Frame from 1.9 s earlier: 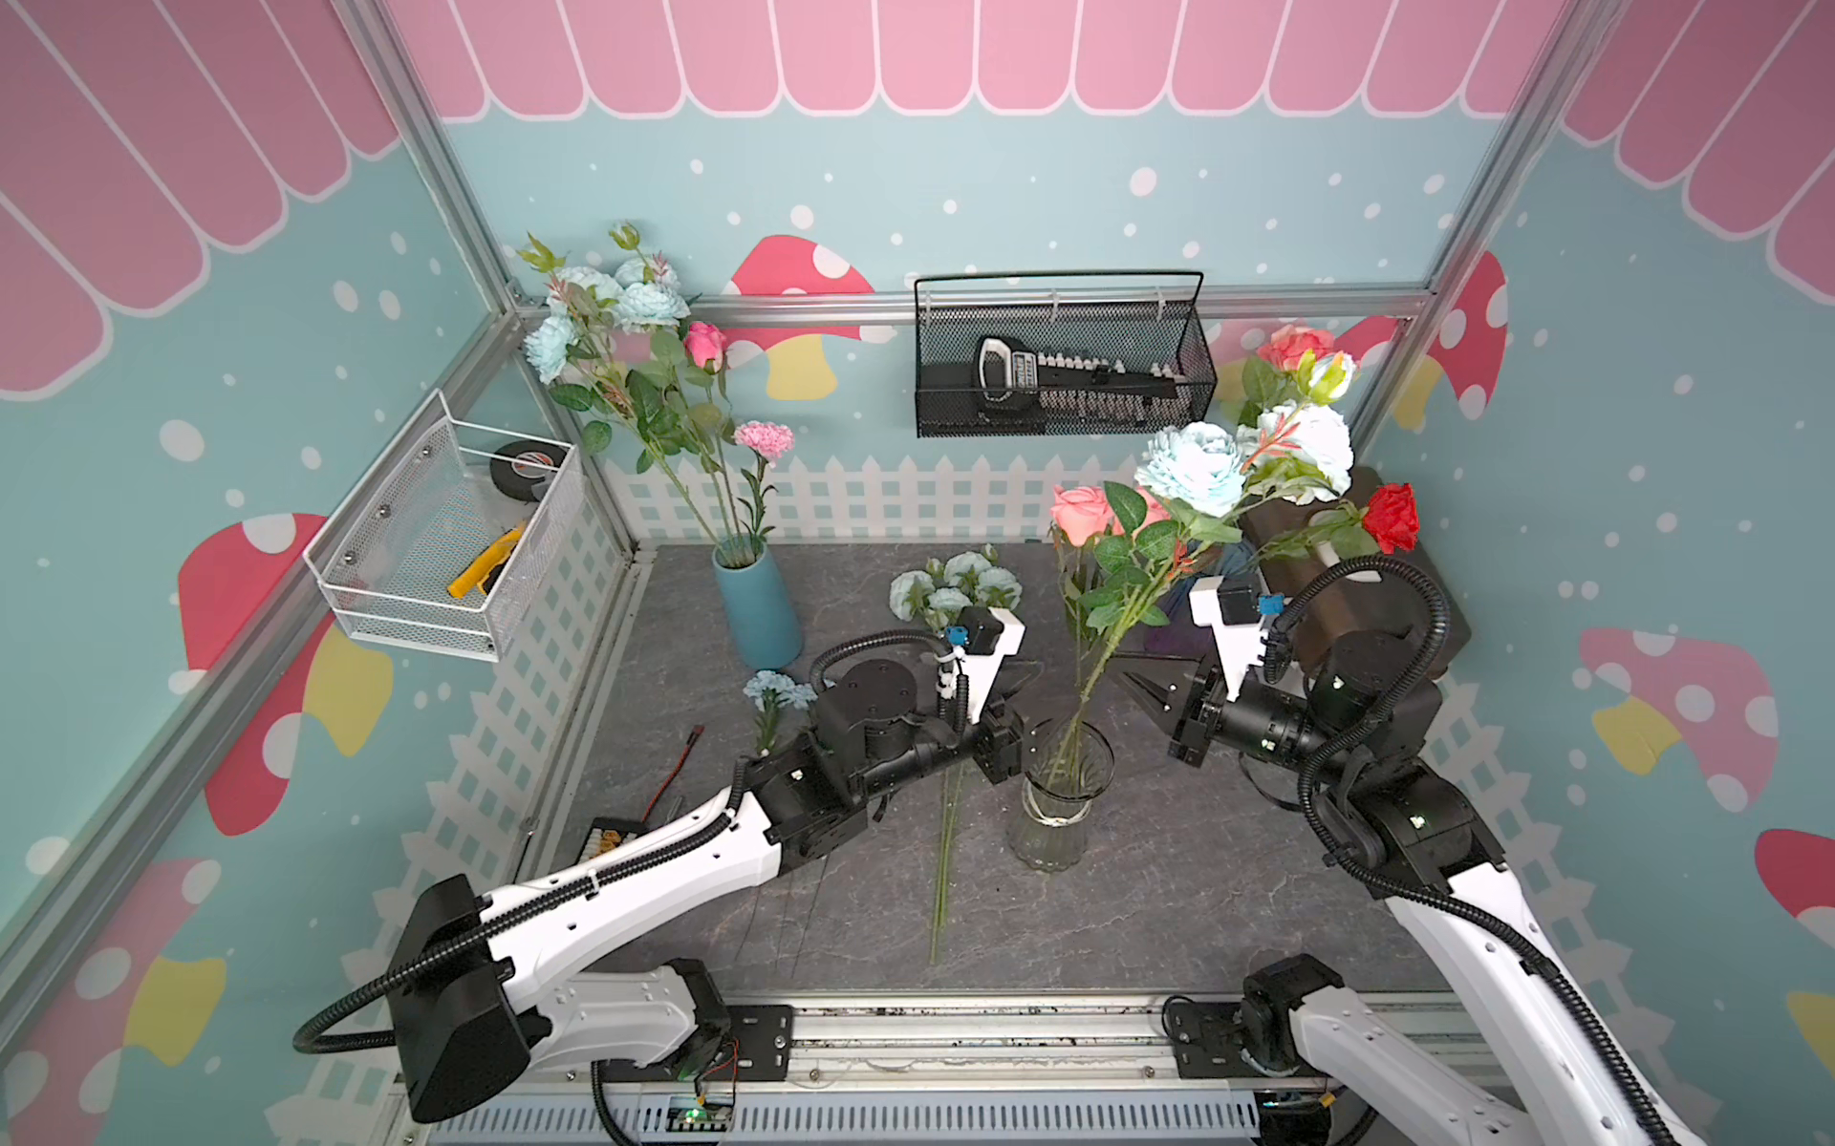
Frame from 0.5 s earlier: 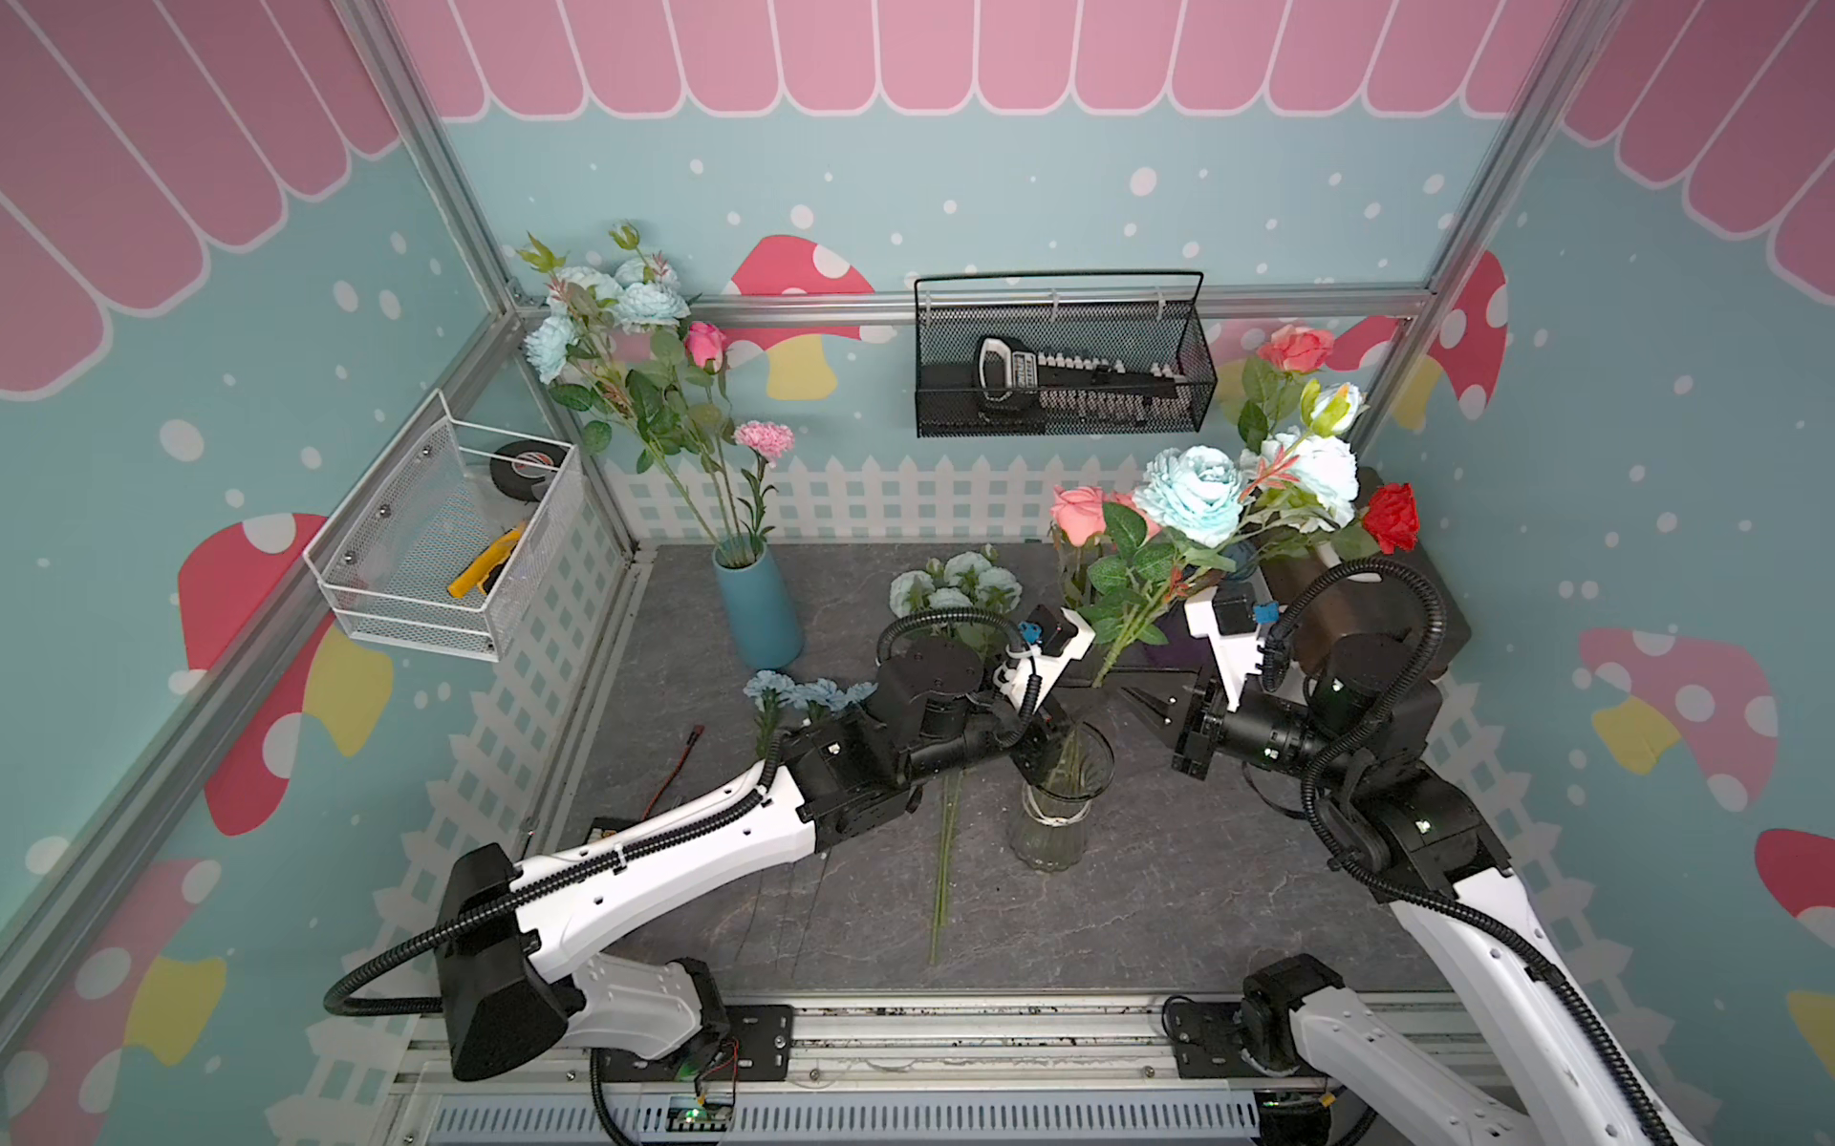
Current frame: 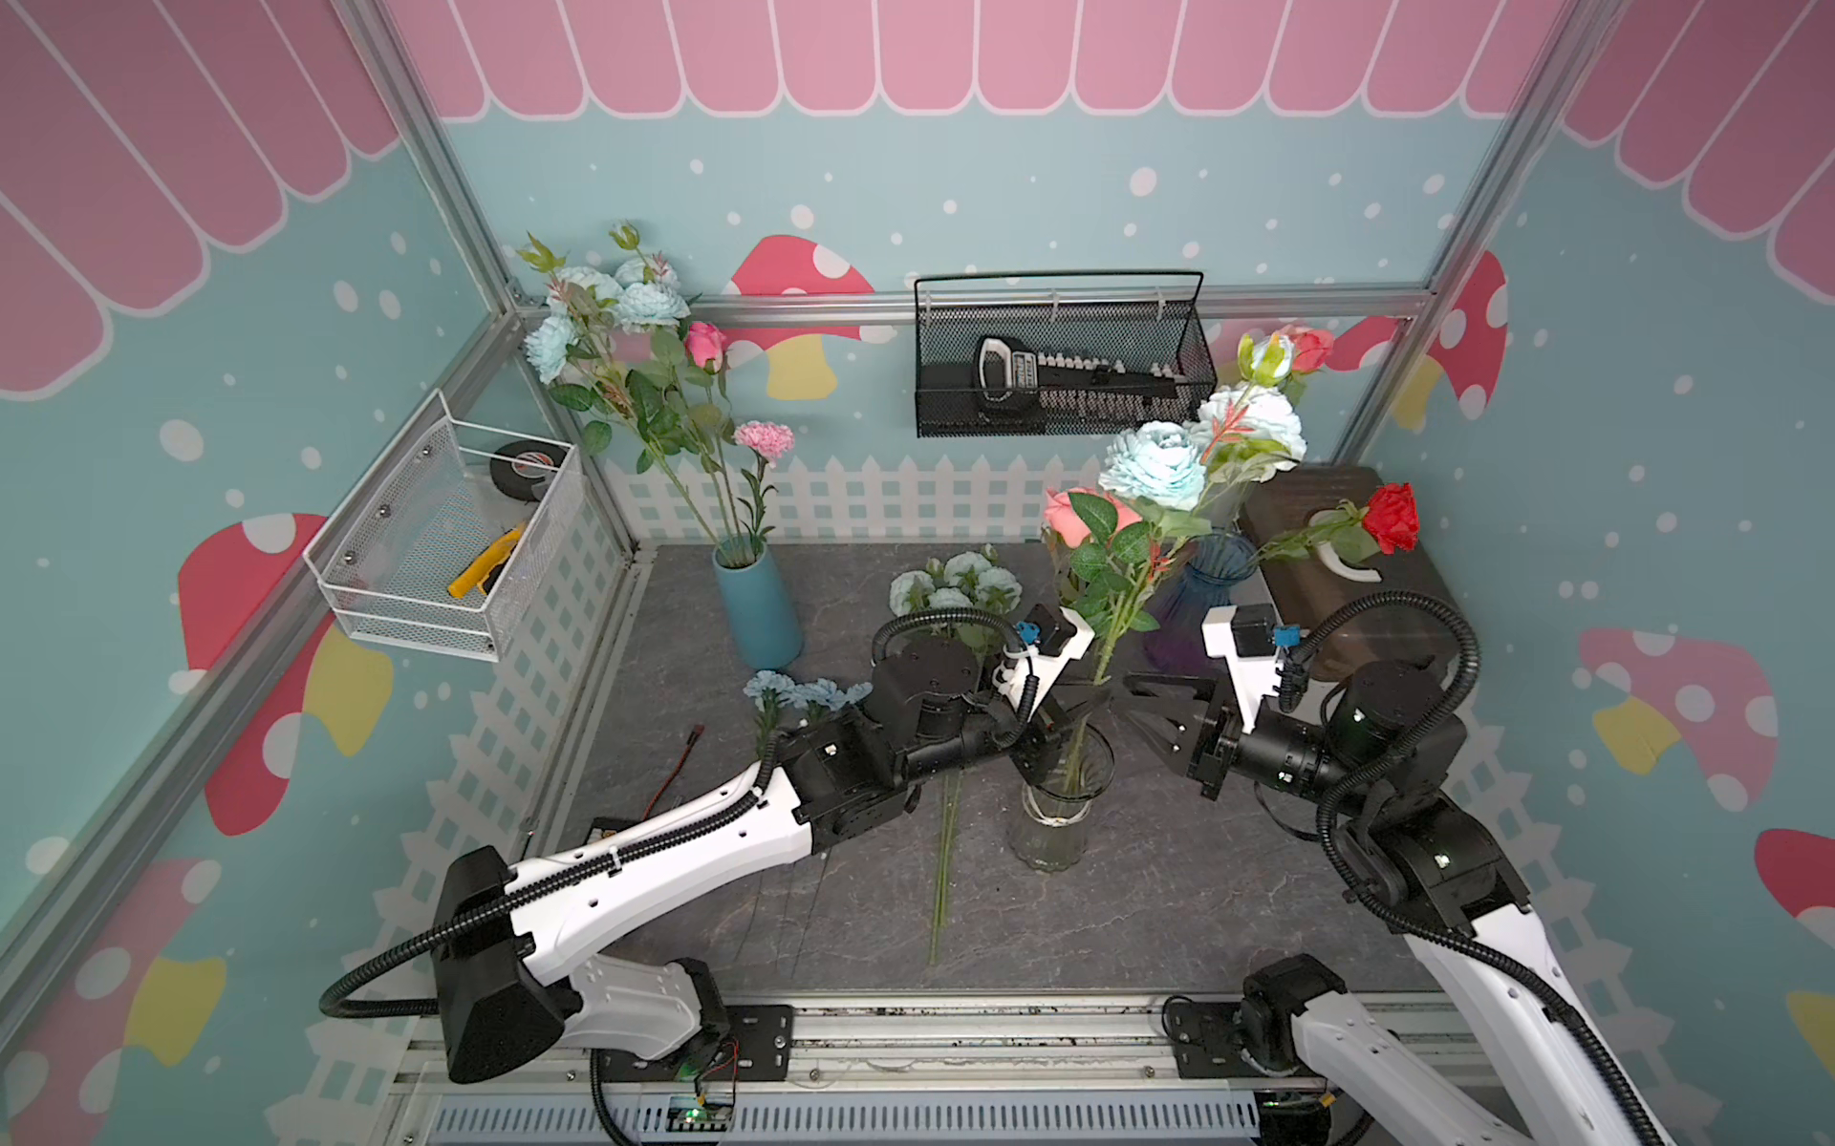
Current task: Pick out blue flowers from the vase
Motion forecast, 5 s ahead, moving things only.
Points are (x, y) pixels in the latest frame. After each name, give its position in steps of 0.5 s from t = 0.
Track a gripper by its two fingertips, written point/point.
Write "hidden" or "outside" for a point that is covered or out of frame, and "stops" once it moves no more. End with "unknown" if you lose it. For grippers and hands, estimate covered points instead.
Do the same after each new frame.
light blue peony stem: (1164, 533) (1125, 466) (1049, 315) (946, 344) (929, 495) (920, 635) (917, 676) (907, 693) stops
robot's left gripper: (1104, 692)/(1106, 693) (1096, 659)/(1098, 661) (1045, 559)/(1047, 561) (920, 560)/(923, 561) (862, 646)/(864, 647) (912, 689)/(913, 689) (916, 695)/(917, 695) (908, 716)/(909, 716) (885, 718)/(913, 716) (895, 663)/(932, 667) (912, 676)/(962, 688)
robot's right gripper: (1113, 699)/(1123, 682) (1119, 729)/(1146, 698) (1152, 735)/(1193, 710) (1162, 749)/(1210, 744) (1165, 763)/(1214, 763) (1168, 760)/(1218, 760) (1167, 760)/(1217, 761) (1167, 760)/(1217, 760) (1167, 760)/(1217, 760) (1161, 760)/(1207, 760) (1138, 729)/(1181, 714)

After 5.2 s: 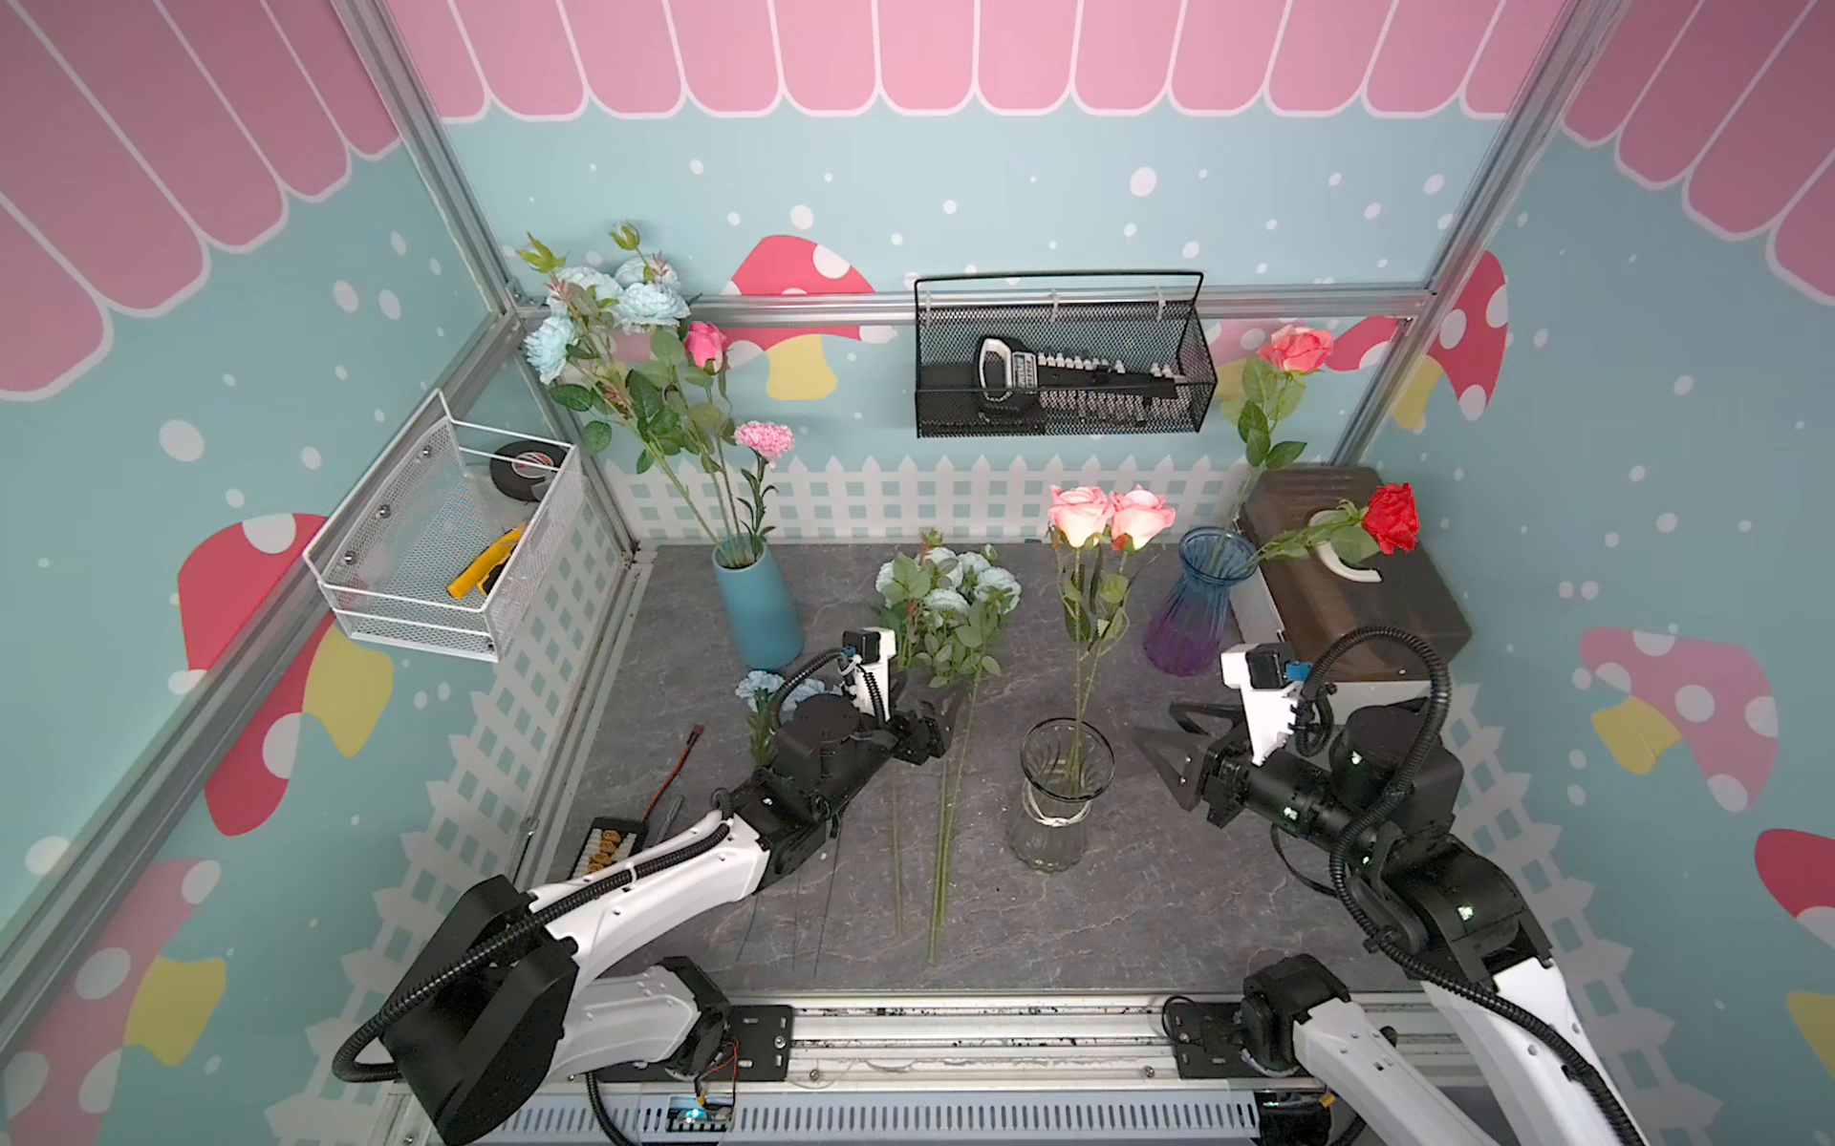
clear glass vase: (1058, 796) (1058, 796) (1058, 796) (1058, 796) (1058, 795) (1062, 789) (1074, 761) (1090, 710) (1111, 660) (1122, 627) (1123, 610)
salmon pink rose: (1078, 636) (1078, 636) (1078, 636) (1078, 636) (1080, 634) (1099, 630) (1150, 609) (1143, 566) (1146, 520) (1151, 492) (1136, 478)
salmon pink rose: (1104, 633) (1104, 633) (1104, 633) (1104, 633) (1106, 633) (1123, 631) (1171, 619) (1172, 572) (1176, 527) (1192, 503) (1196, 490)
robot's left gripper: (910, 673)/(962, 685) (883, 669)/(940, 680) (874, 669)/(932, 678) (865, 674)/(922, 681) (854, 676)/(910, 682) stops
robot's right gripper: (1134, 732)/(1168, 711) (1059, 770)/(1088, 735) (1031, 775)/(1069, 734) (1022, 793)/(1059, 751) (1021, 791)/(1053, 757) (1039, 784)/(1053, 771) (1073, 742)/(1080, 737) (1074, 684)/(1079, 679) (1099, 638)/(1104, 634) (1095, 595)/(1099, 591) (1105, 587)/(1113, 581)

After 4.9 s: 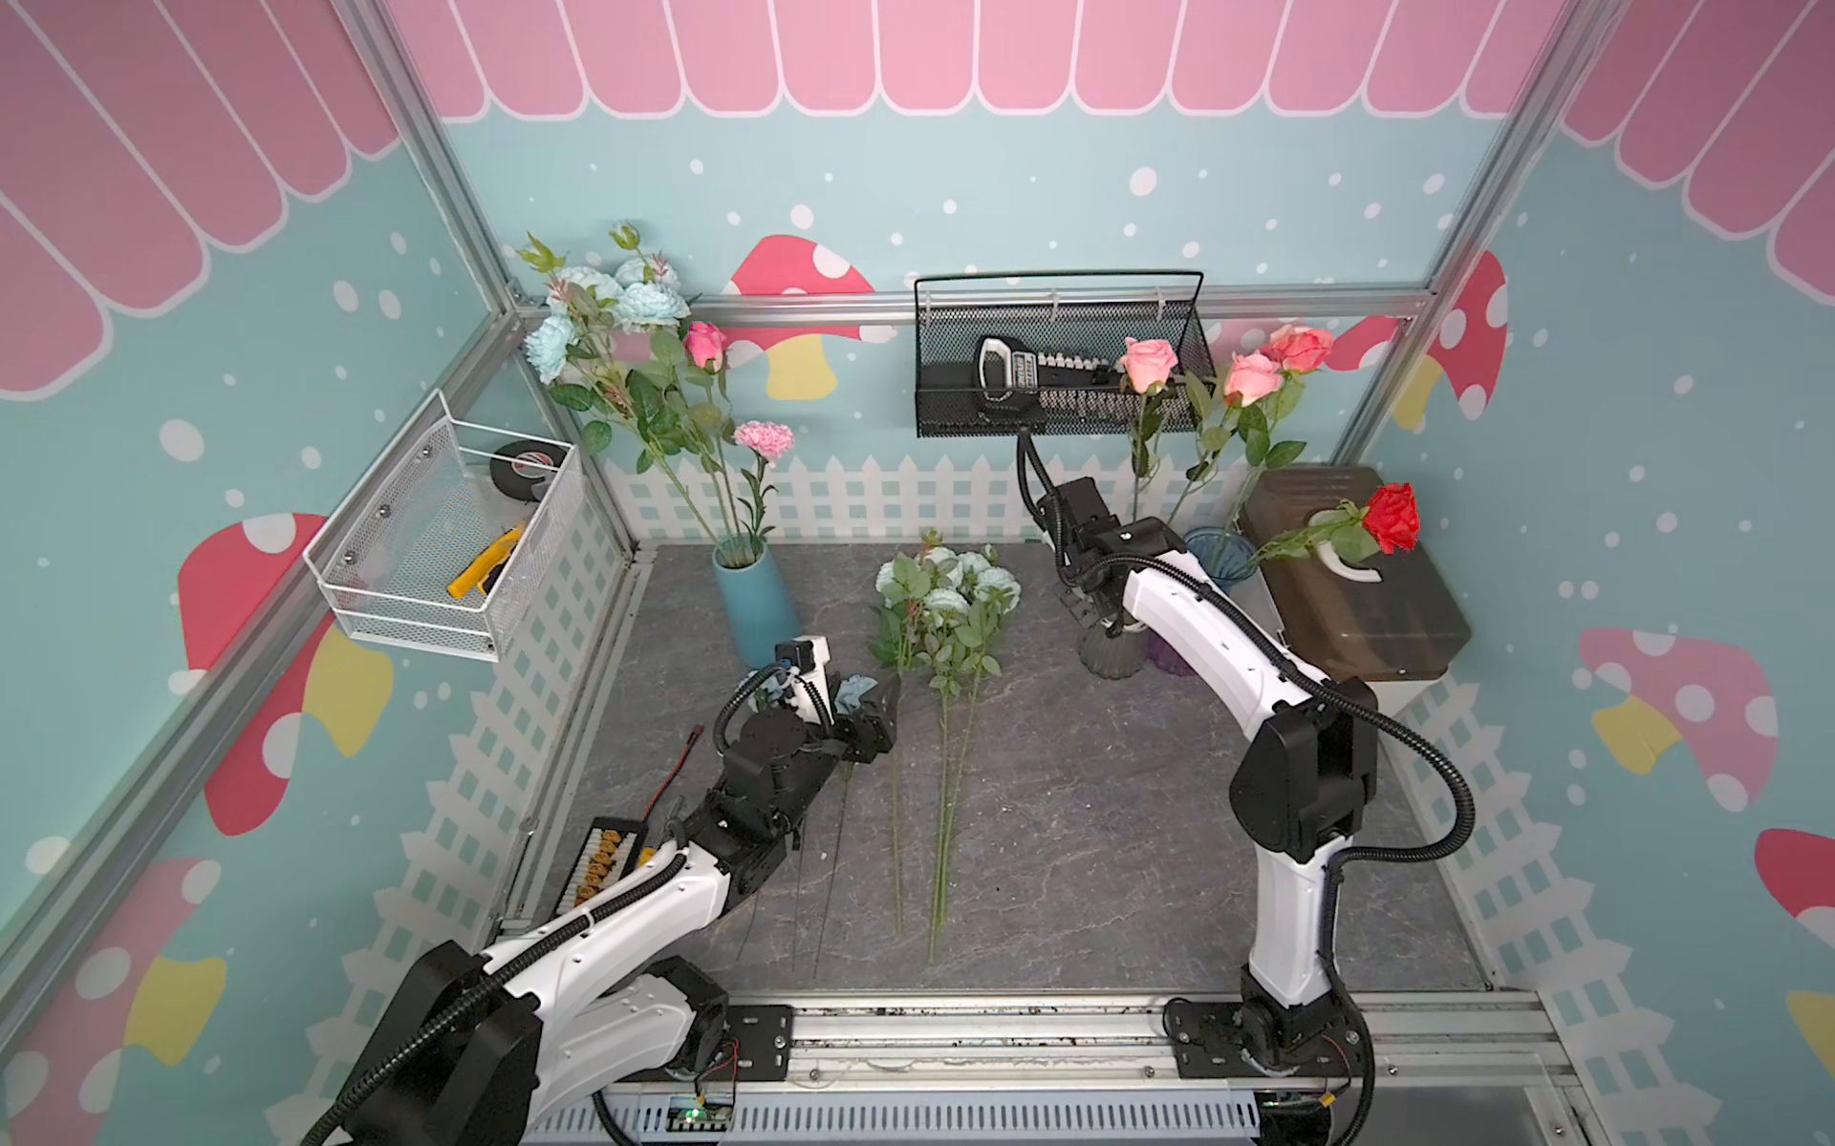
pink carnation: (760, 516) (760, 516) (760, 516) (760, 516) (760, 516) (760, 516) (760, 516) hidden (760, 516) (718, 532) (720, 529)
robot's left gripper: (843, 675)/(897, 679) (843, 675)/(897, 679) (831, 673)/(886, 676) (755, 682)/(813, 670) (710, 614)/(776, 598) (742, 572)/(802, 576) (731, 569)/(786, 576) (745, 546)/(796, 555) (736, 554)/(779, 561) (751, 558)/(772, 562) (760, 560)/(772, 562)
robot's right gripper: (1107, 587)/(1111, 583) (1097, 587)/(1123, 566) (1074, 563)/(1121, 529) (1041, 724)/(1087, 692) stops

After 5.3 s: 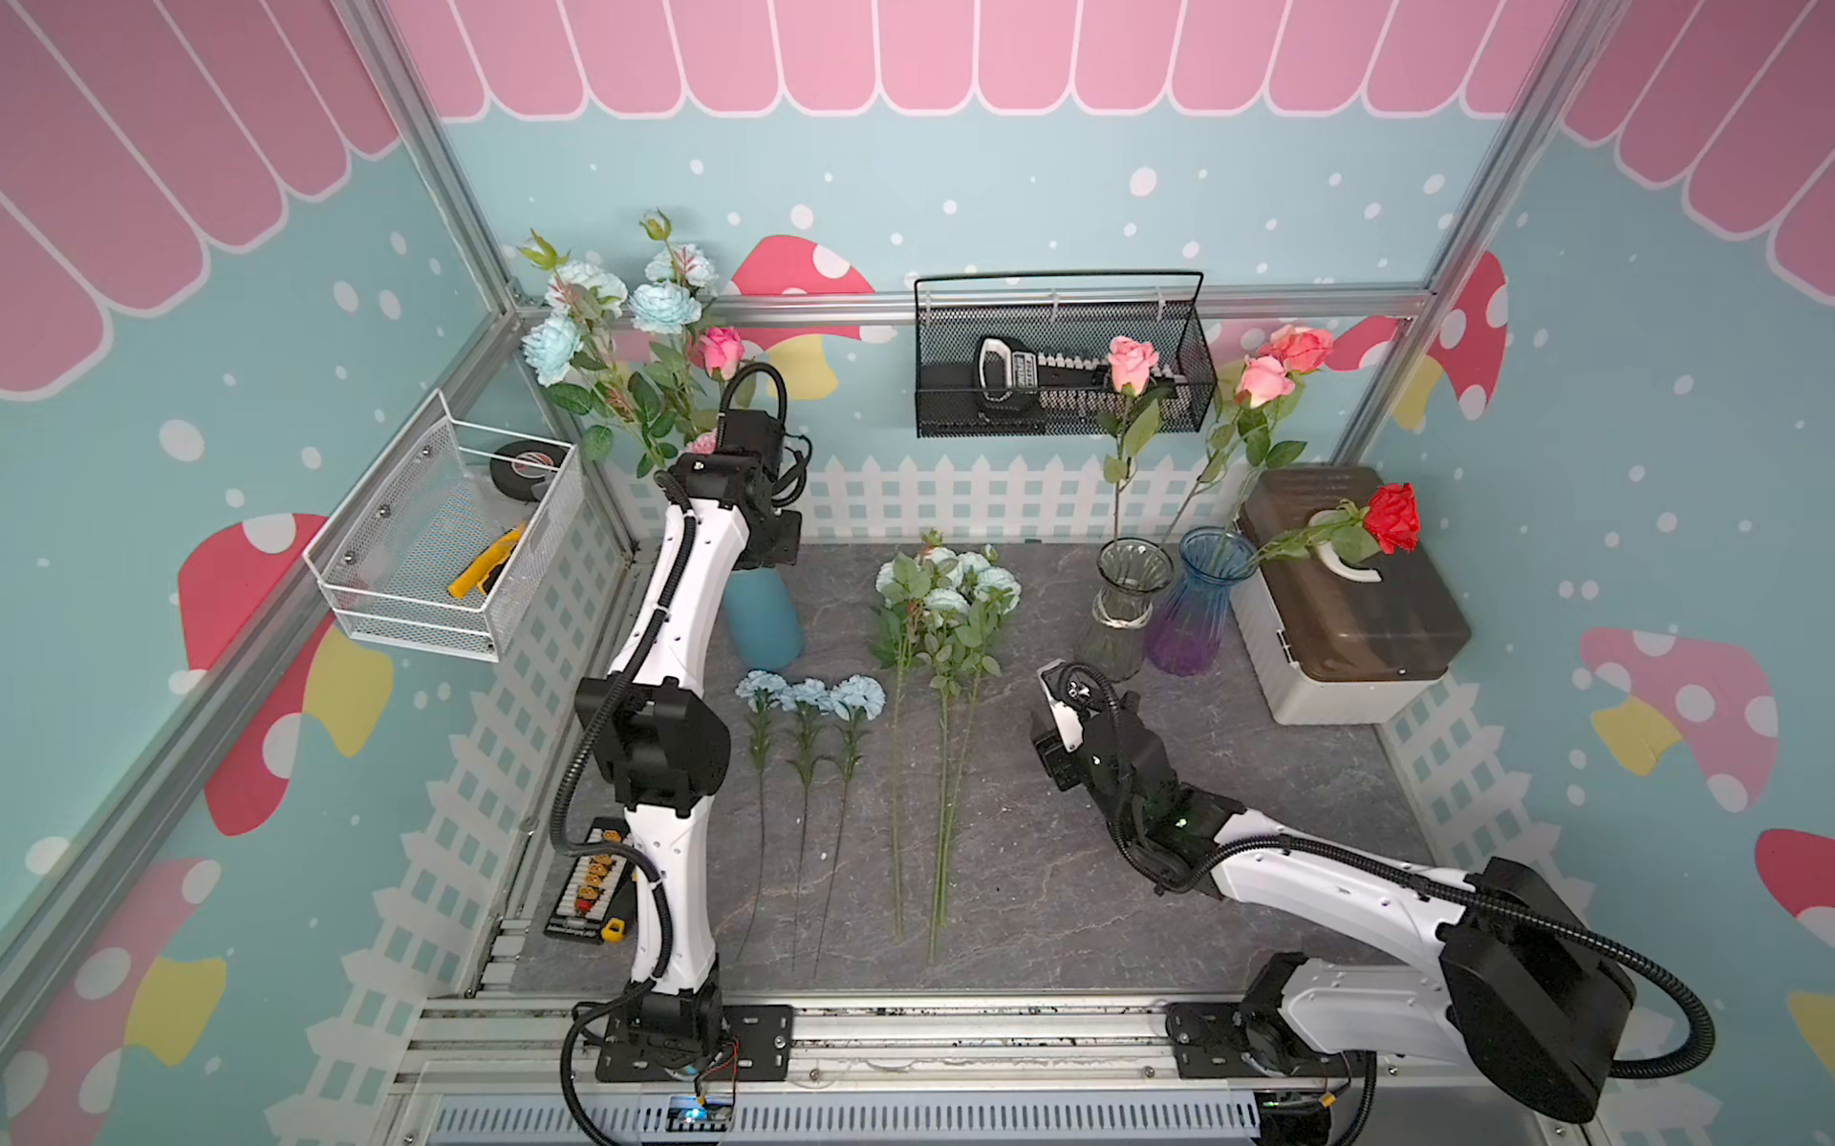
teal ceramic vase: (757, 605) (757, 605) (757, 605) (755, 601) (752, 598) (749, 594) (784, 578) (884, 619) (1005, 721) (1043, 779) (1048, 786)
light blue peony stem: (625, 418) (642, 410) (640, 410) (632, 430) (624, 456) (615, 482) (583, 482) (645, 490) (797, 537) (885, 595) (934, 615)
light blue peony stem: (691, 401) (700, 398) (702, 398) (707, 397) (713, 397) (719, 396) (715, 340) (830, 344) (1044, 438) (1149, 520) (1183, 567)
hot pink rose: (731, 461) (737, 458) (739, 458) (741, 458) (743, 458) (745, 458) (763, 424) (877, 447) (1056, 552) (1135, 633) (1157, 669)
pink carnation: (728, 524) hidden (728, 519) hidden hidden hidden hidden hidden hidden hidden (1084, 722)
robot's left gripper: (761, 552)/(766, 553) (750, 512)/(774, 516) (741, 545)/(774, 551) (750, 559)/(777, 563) (773, 566)/(777, 567) (767, 566)/(772, 567) (778, 547)/(783, 547) (915, 584)/(920, 586) (1035, 720)/(1040, 724) (1066, 784)/(1071, 789) (1087, 801)/(1091, 806)
robot's right gripper: (1034, 714)/(1079, 690) (1034, 714)/(1079, 690) (1034, 714)/(1079, 690) (1034, 714)/(1079, 690) (1034, 714)/(1079, 690) (1034, 714)/(1079, 690) (1034, 714)/(1079, 690) (1046, 714)/(1100, 691) (1122, 705)/(1201, 705) stops

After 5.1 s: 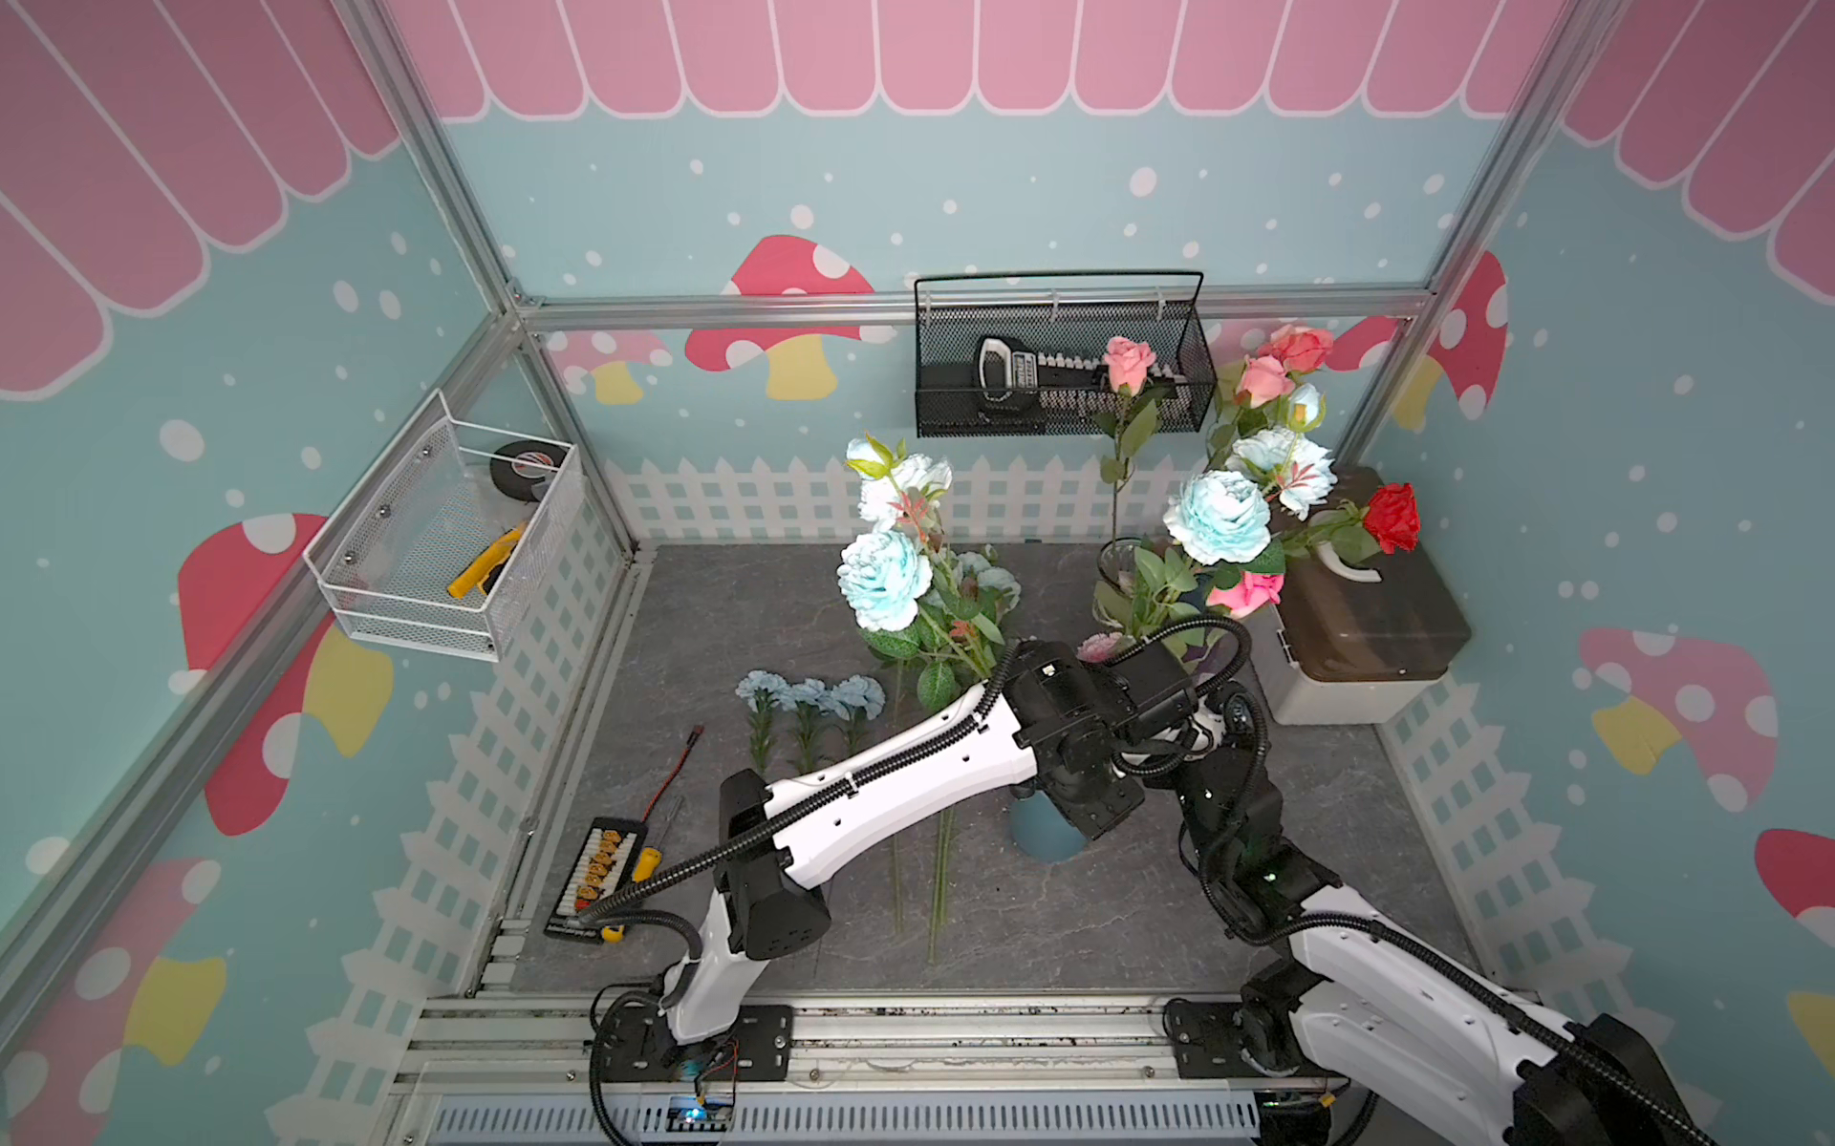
light blue peony stem: (943, 619) (958, 630) (958, 605) (994, 568) (1008, 563) stops
robot's left gripper: (1088, 800)/(1092, 805) (1087, 807)/(1090, 812) (1082, 784)/(1093, 799) (1079, 768)/(1099, 794) (1100, 729)/(1132, 770) (1008, 689)/(1055, 731) (914, 674)/(957, 698) (955, 679)/(987, 704) (990, 665)/(1019, 691) (1027, 670)/(1046, 688) (1043, 676)/(1052, 683)
robot's right gripper: (1134, 703)/(1210, 710) (1132, 704)/(1208, 709) (1132, 704)/(1208, 709) (1133, 703)/(1208, 709) (1132, 702)/(1207, 708) (1136, 699)/(1205, 702) (1140, 724)/(1183, 719) (1129, 754)/(1157, 741) (1141, 791)/(1184, 786) (1151, 773)/(1197, 773) (1154, 769)/(1199, 768)

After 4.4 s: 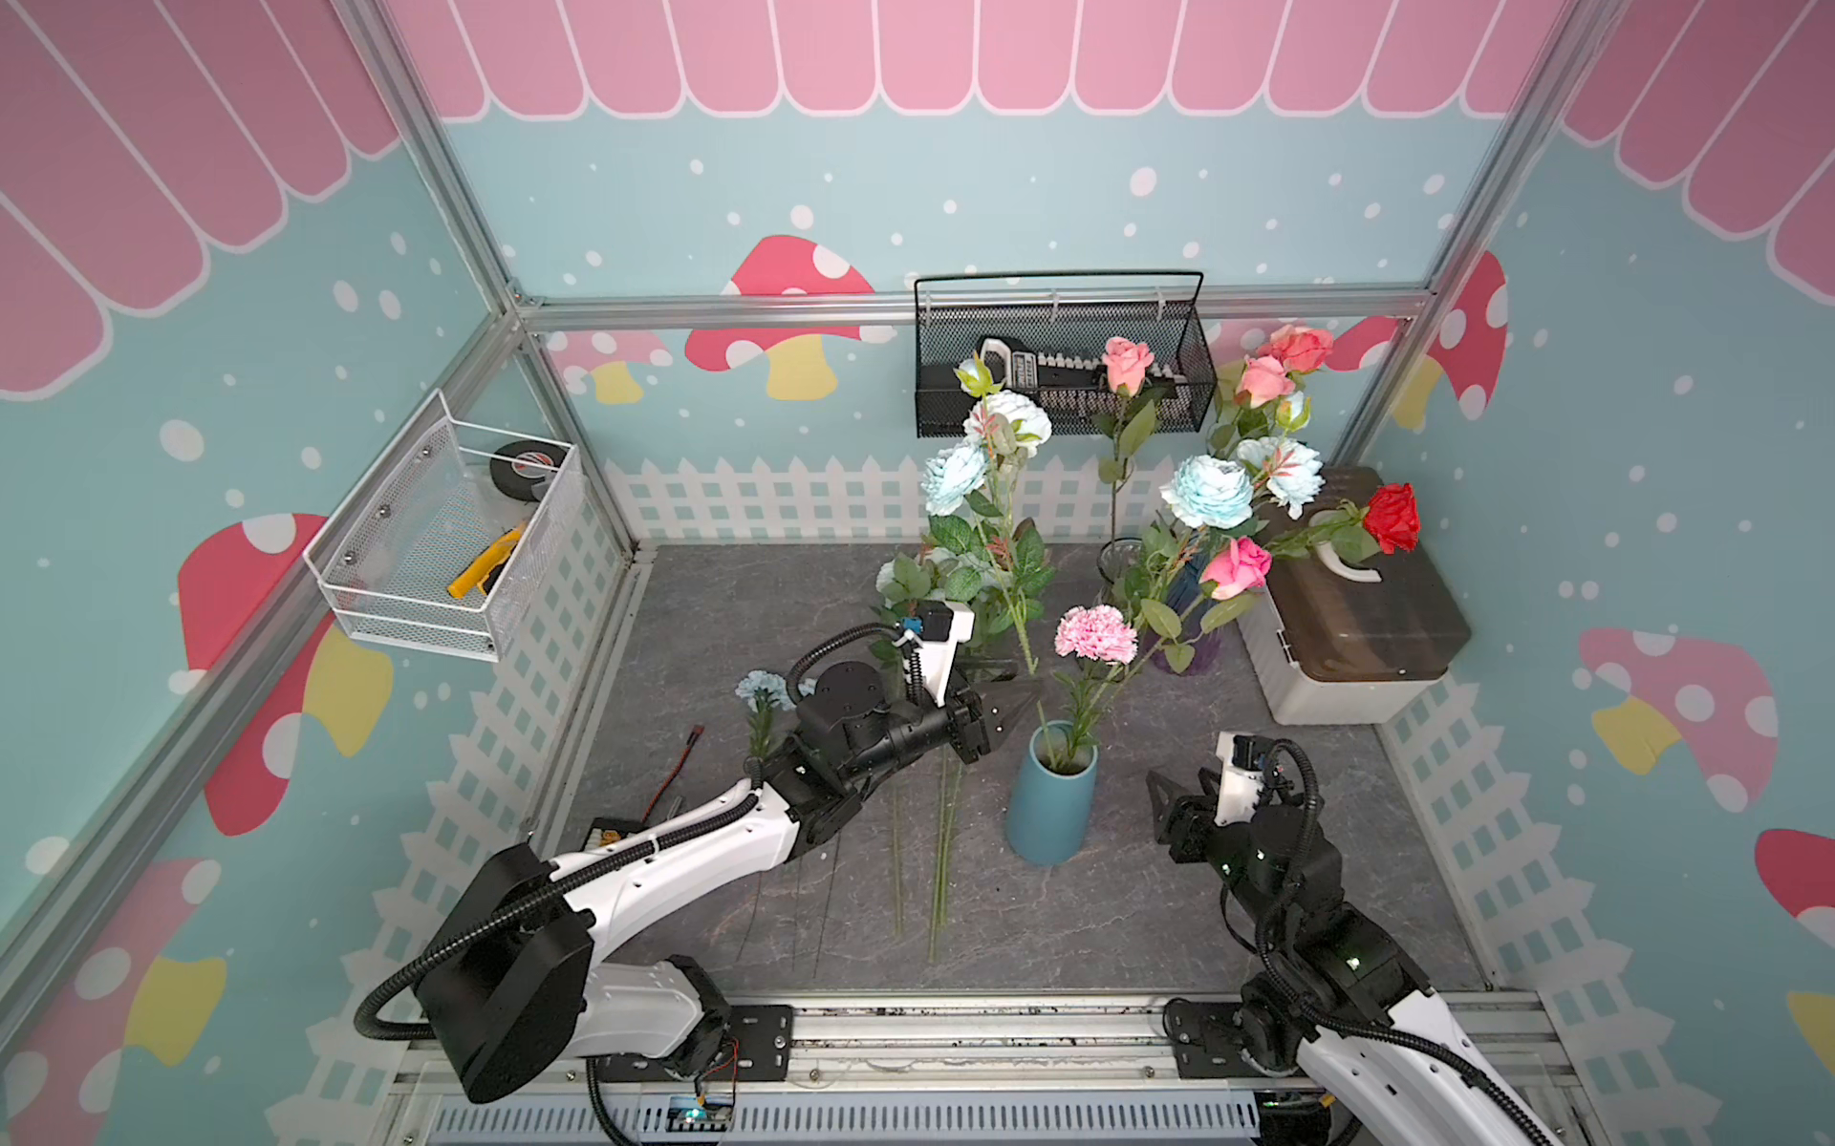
light blue peony stem: (1004, 564) (1018, 562) (1023, 554) (1040, 533) (987, 418) (885, 362) (857, 492) (863, 635) (873, 669) (873, 685) (876, 694)
robot's left gripper: (1021, 667)/(1043, 687) (1041, 675)/(1049, 683) (1048, 678)/(1050, 679) (1067, 660)/(1069, 662) (1040, 595)/(1041, 596) (931, 548)/(933, 549) (858, 623)/(860, 623) (875, 683)/(876, 683) (874, 700)/(875, 699) (871, 708)/(872, 708) (859, 708)/(875, 706)

